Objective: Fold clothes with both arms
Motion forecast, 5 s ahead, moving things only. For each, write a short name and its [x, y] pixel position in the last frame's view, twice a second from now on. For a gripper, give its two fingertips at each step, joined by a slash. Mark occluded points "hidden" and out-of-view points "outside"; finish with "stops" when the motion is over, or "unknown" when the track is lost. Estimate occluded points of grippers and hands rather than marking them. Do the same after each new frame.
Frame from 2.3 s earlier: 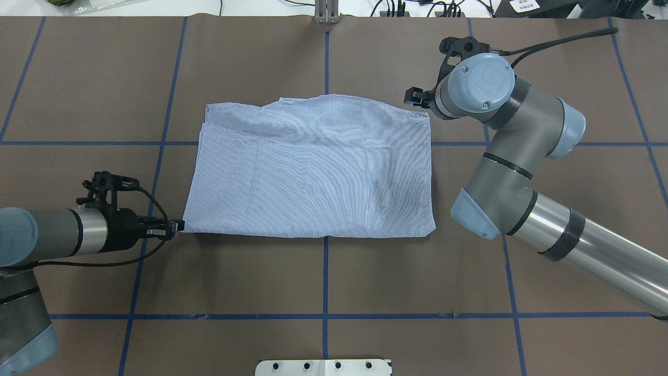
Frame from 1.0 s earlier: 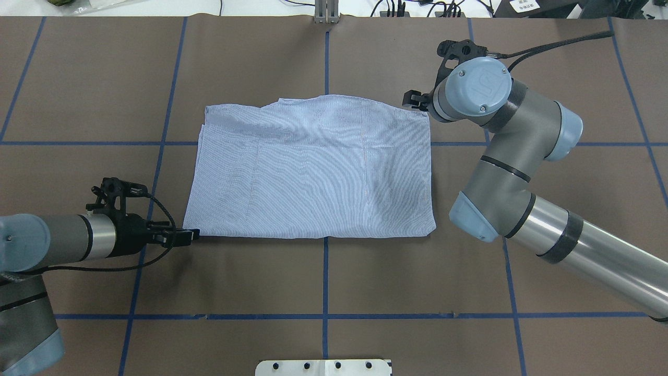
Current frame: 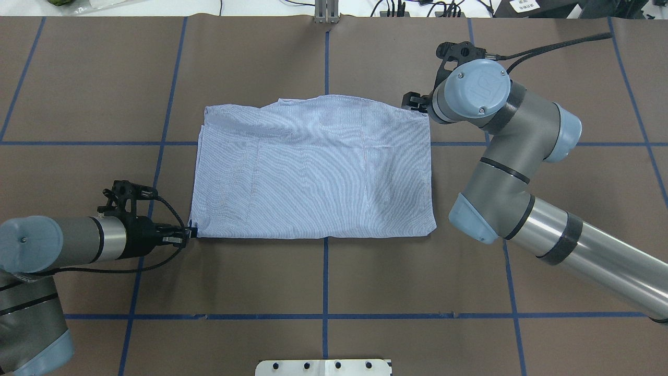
light blue striped shirt: [314, 169] [311, 171] [294, 160] [275, 147] [275, 139] stops
robot's left gripper: [195, 231]/[198, 232] [179, 221]/[179, 221] [153, 143]/[153, 143] [189, 59]/[189, 59] [207, 40]/[208, 41] [173, 50]/[203, 64] [164, 56]/[197, 71] [163, 60]/[195, 75] [160, 63]/[192, 78] stops
robot's right gripper: [414, 108]/[452, 115] [413, 109]/[451, 116] [406, 112]/[444, 120] [388, 120]/[426, 129] [374, 128]/[412, 139] [355, 148]/[393, 165] [333, 190]/[366, 213] [328, 201]/[356, 224] [323, 201]/[347, 220] [321, 201]/[343, 219] [320, 201]/[339, 216]

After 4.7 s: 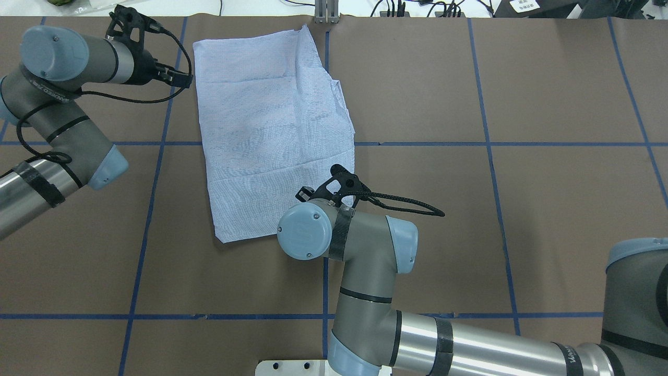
light blue striped shirt: [273, 138] [273, 138] [273, 138] [271, 138] [271, 138] [271, 138] [271, 138] [272, 137] [272, 137] [276, 139] [289, 156]
robot's left gripper: [159, 64]/[191, 79] [158, 64]/[191, 79] [161, 65]/[193, 80] [165, 90]/[196, 103] [169, 155]/[201, 162] [193, 202]/[226, 201] [206, 215]/[235, 211] [216, 226]/[242, 223] [228, 226]/[235, 226] [240, 225]/[241, 225] [283, 253]/[284, 253]
robot's right gripper: [320, 201]/[341, 218] [322, 203]/[336, 215] [323, 207]/[324, 208] [319, 204]/[320, 205] [319, 203]/[320, 204] [319, 202]/[320, 203] [319, 202]/[320, 203] [319, 202]/[320, 203] [319, 202]/[321, 203] [333, 203]/[334, 204] [375, 222]/[377, 223]

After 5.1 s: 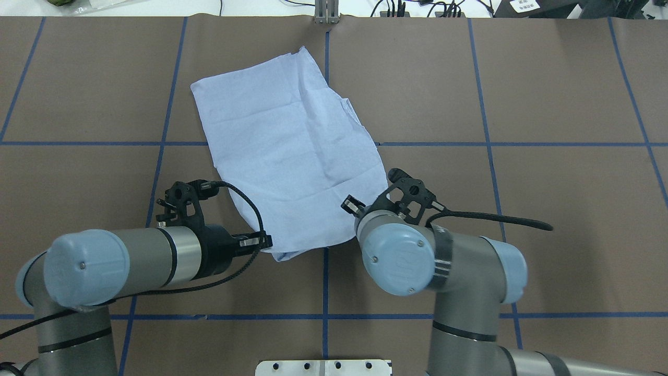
light blue striped shirt: [290, 158] [312, 217] [312, 222] [304, 203] [299, 188] [299, 183] [299, 179] [301, 176] [302, 174] stops
robot's left gripper: [287, 259]/[287, 259] [265, 298]/[266, 298] [256, 300]/[257, 300] [265, 235]/[266, 234] [251, 157]/[252, 157] [245, 136]/[246, 136] [239, 132]/[240, 132] [237, 130]/[237, 130] [228, 123]/[233, 123] [208, 115]/[239, 118] [202, 114]/[239, 119]
robot's right gripper: [378, 227]/[379, 228] [386, 276]/[388, 277] [381, 257]/[383, 258] [367, 202]/[369, 203] [347, 166]/[349, 166] [333, 144]/[334, 145] [330, 133]/[332, 134] [323, 130]/[325, 131] [327, 121]/[331, 123] [308, 105]/[337, 118] [326, 124]/[362, 139]

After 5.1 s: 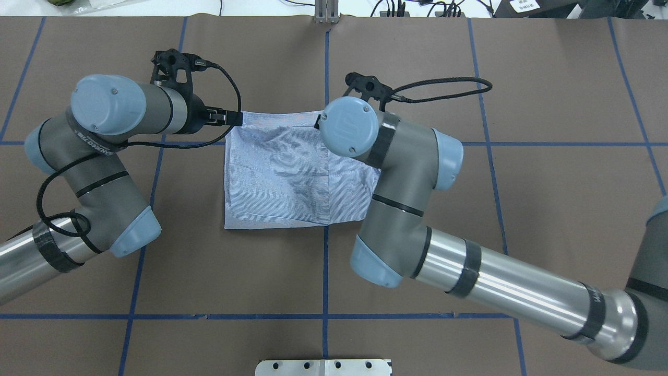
light blue striped shirt: [302, 170] [302, 170] [302, 170] [302, 170] [302, 170] [302, 170] [302, 170] [302, 170] [295, 163] [290, 159] [289, 158]
robot's left gripper: [202, 114]/[239, 119] [203, 115]/[240, 120] [204, 115]/[241, 120] [204, 115]/[241, 120] [213, 133]/[250, 133] [228, 136]/[260, 133] [242, 126]/[266, 120] [253, 122]/[259, 121] [240, 108]/[241, 108] [227, 101]/[238, 100] [208, 96]/[243, 98]
robot's right gripper: [331, 130]/[367, 146] [340, 179]/[378, 193] [345, 185]/[381, 198] [340, 180]/[376, 192] [350, 163]/[389, 174] [364, 137]/[404, 148] [365, 134]/[406, 145] stops

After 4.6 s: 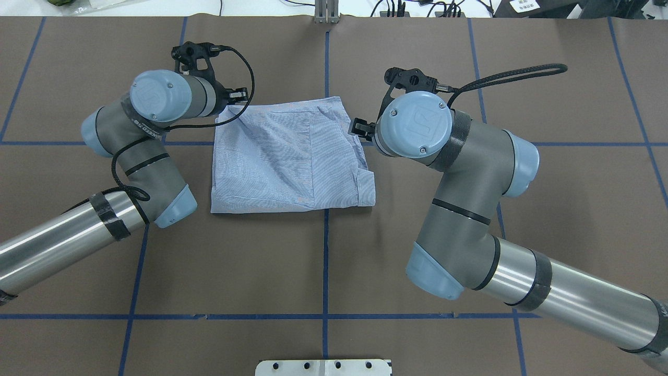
robot's left gripper: [226, 99]/[243, 97] [193, 95]/[229, 100] [86, 88]/[122, 105] outside outside outside outside outside outside outside outside
robot's right gripper: [364, 134]/[405, 145] [369, 126]/[410, 138] [408, 97]/[451, 105] [540, 75]/[584, 74] outside outside outside outside outside outside outside

